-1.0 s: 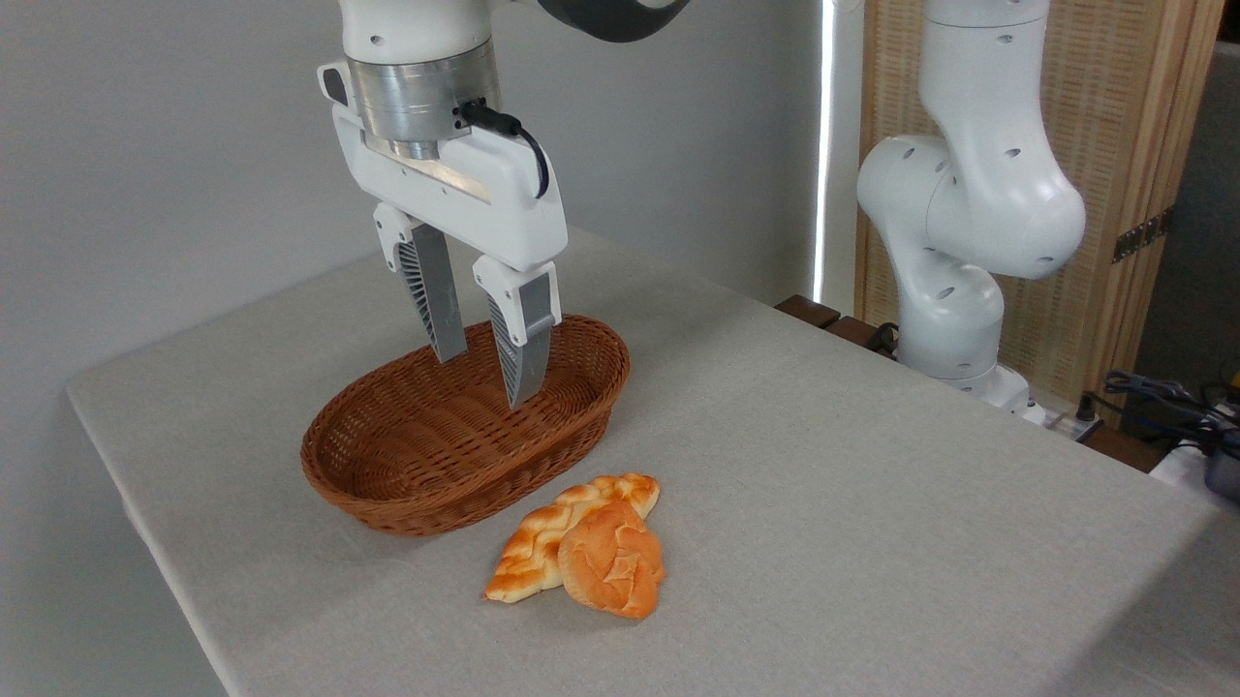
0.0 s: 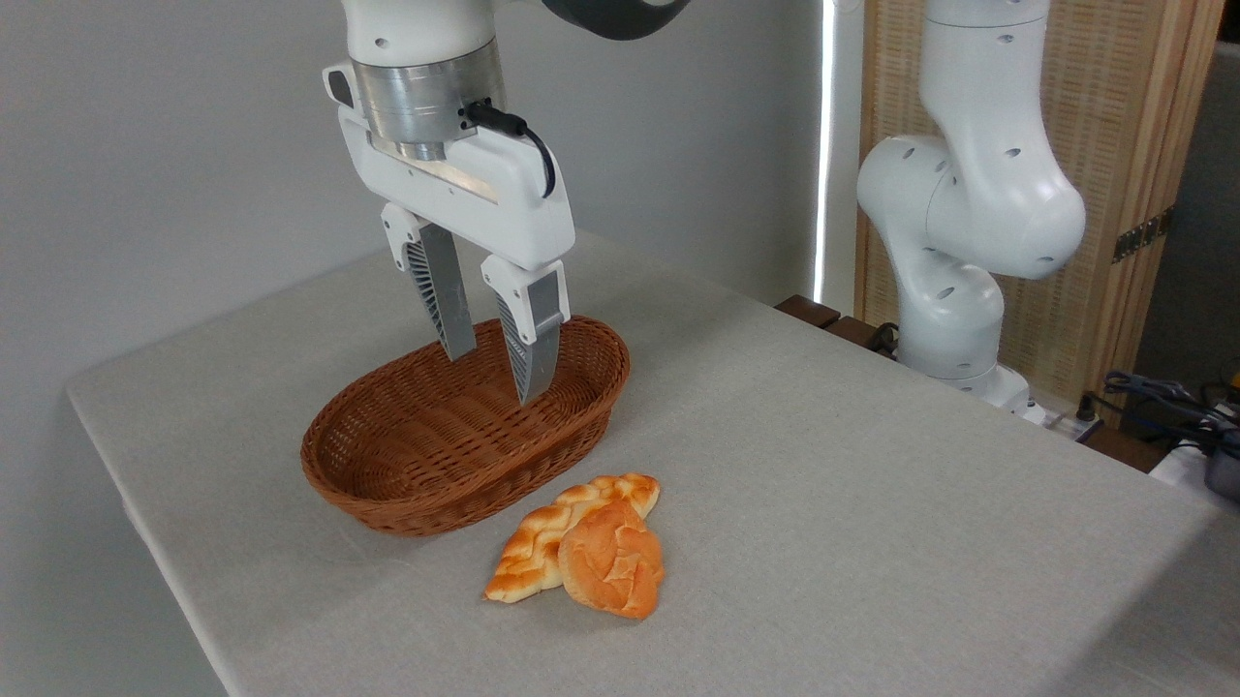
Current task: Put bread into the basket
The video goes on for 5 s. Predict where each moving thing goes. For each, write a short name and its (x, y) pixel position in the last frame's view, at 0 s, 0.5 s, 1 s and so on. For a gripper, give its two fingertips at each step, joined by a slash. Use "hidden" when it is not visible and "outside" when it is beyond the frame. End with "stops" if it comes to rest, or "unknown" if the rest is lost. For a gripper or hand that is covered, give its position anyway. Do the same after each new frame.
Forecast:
round bread roll: (610, 560) (610, 560) (610, 560) (610, 560) (610, 560) (596, 552) (565, 527) (545, 520) (513, 495) (462, 425) (444, 436)
robot gripper: (457, 356)/(527, 403) (468, 361)/(534, 409) (478, 365)/(542, 416) (482, 383)/(539, 438) (563, 473)/(623, 537) (598, 521)/(656, 590) (553, 509)/(605, 574) (536, 508)/(576, 559) (509, 484)/(538, 528) (459, 417)/(484, 457) (434, 403)/(461, 449)

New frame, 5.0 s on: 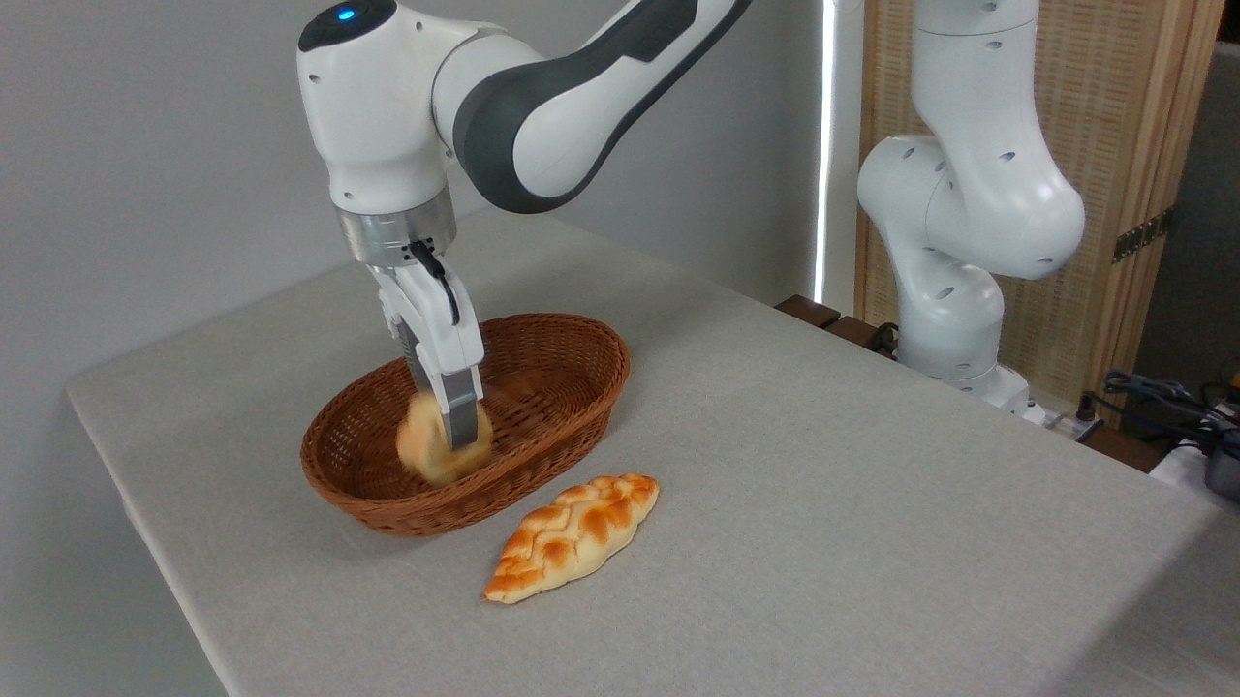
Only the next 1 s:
robot gripper: (434, 403)/(461, 449) (378, 379)/(424, 434) (424, 383)/(488, 440)

